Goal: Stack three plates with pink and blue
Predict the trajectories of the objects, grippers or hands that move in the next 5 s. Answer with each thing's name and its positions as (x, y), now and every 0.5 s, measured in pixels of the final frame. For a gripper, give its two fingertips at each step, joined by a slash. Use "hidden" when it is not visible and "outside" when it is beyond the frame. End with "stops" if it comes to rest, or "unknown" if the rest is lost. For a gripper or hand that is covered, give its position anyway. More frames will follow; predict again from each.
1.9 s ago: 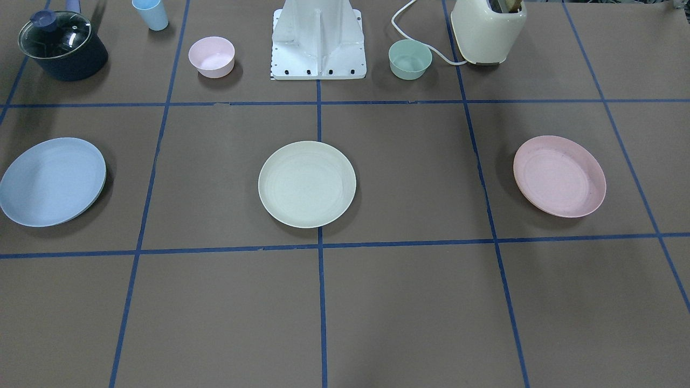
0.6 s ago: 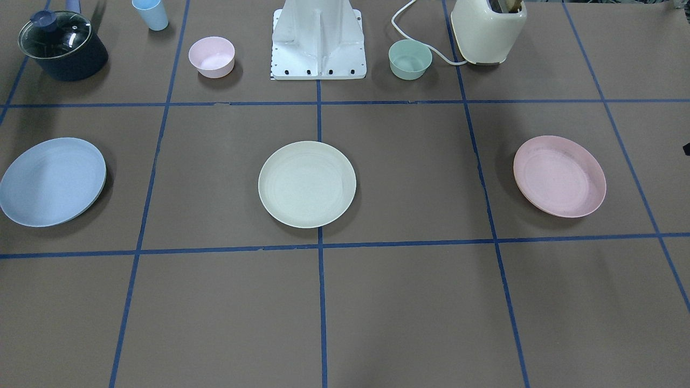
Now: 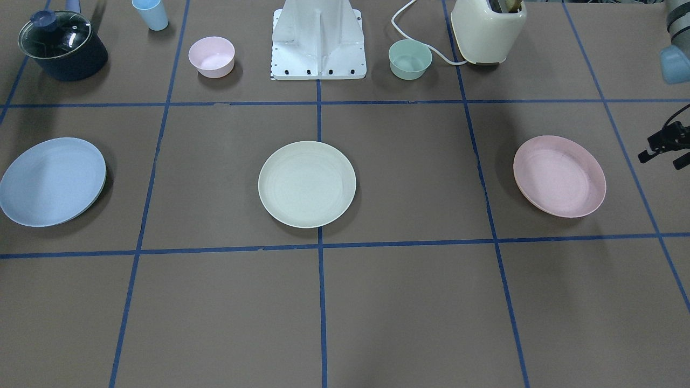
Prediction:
pink plate: (560, 176) (560, 176) (560, 176) (560, 176) (557, 175) (554, 174) (559, 175) (571, 178) (521, 179) (430, 179) (365, 176)
robot's left gripper: (672, 166)/(639, 160) (628, 167)/(598, 165) (612, 170)/(586, 169) (602, 173)/(591, 173) (598, 174)/(593, 173) (593, 173)/(586, 172) (589, 169)/(587, 169) (619, 164)/(617, 164) (579, 172)/(578, 172) (470, 162)/(469, 163) (401, 157)/(400, 157)

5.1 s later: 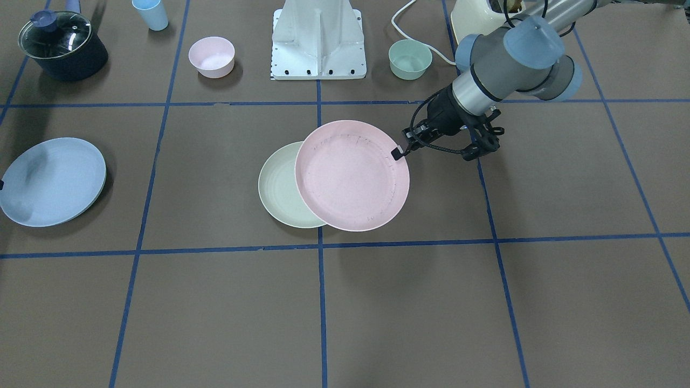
pink plate: (353, 176) (342, 173) (331, 169) (322, 169) (316, 177) (310, 185) stops
blue plate: (53, 181) (53, 181) (53, 181) (54, 181) (57, 180) (61, 179) (55, 174) (81, 174) (160, 182) (239, 190) (275, 186)
robot's left gripper: (395, 157)/(394, 157) (379, 154)/(377, 155) (370, 152)/(369, 152) (363, 151)/(362, 152) (351, 163)/(350, 163) (357, 165)/(347, 168) (377, 156)/(351, 161) (411, 162)/(383, 165) (477, 174)/(448, 174) (561, 186)/(526, 183) (621, 189)/(581, 182)
robot's right gripper: (3, 186)/outside (12, 186)/outside (20, 186)/outside (21, 186)/outside (20, 186)/(5, 189) (20, 183)/(17, 184) (6, 179)/(4, 179) (1, 179)/outside (70, 189)/(68, 189) (186, 186)/(184, 186) (250, 173)/(248, 173)

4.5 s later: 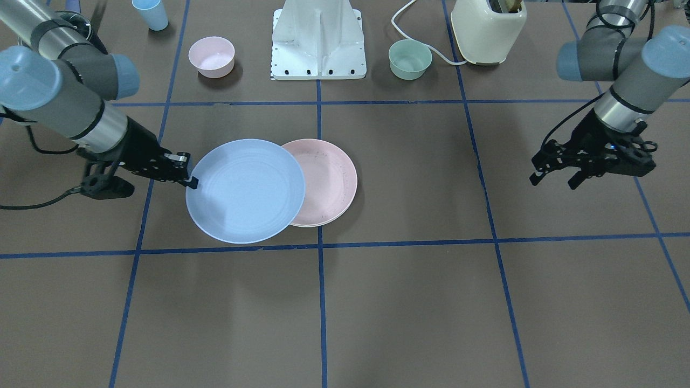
blue plate: (246, 191) (278, 185) (307, 180) stops
robot's left gripper: (569, 187)/(533, 183) (623, 189)/(583, 182) (626, 189)/(586, 182) (627, 189)/(587, 183) (662, 185)/(619, 176) outside outside outside outside outside outside
robot's right gripper: (194, 185)/(192, 185) (253, 172)/(251, 172) (263, 171)/(259, 171) (261, 171)/(235, 173) (186, 179)/(145, 179) (71, 181)/(20, 187) outside outside outside outside outside

